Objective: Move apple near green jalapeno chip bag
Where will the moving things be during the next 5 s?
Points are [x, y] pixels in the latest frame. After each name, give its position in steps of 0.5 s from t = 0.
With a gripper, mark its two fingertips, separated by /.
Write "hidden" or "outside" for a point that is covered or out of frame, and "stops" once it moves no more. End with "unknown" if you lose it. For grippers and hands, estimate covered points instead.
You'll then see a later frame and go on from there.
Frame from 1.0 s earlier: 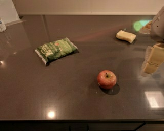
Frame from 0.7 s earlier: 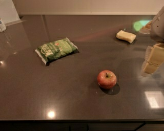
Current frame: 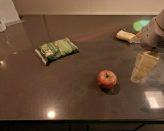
red apple: [107, 80] [107, 80] [107, 80] [107, 80] [107, 79] [105, 75] [99, 66] [94, 57] [89, 51] [86, 50] [83, 50]
robot gripper: [132, 40]/[134, 81] [123, 47]/[126, 87] [115, 54]/[118, 93] [108, 60]/[111, 98] [105, 65]/[107, 94] [101, 67]/[101, 85] [96, 59]/[96, 75] [92, 51]/[90, 66] [88, 46]/[85, 58] [84, 45]/[82, 56] [81, 45]/[79, 56]

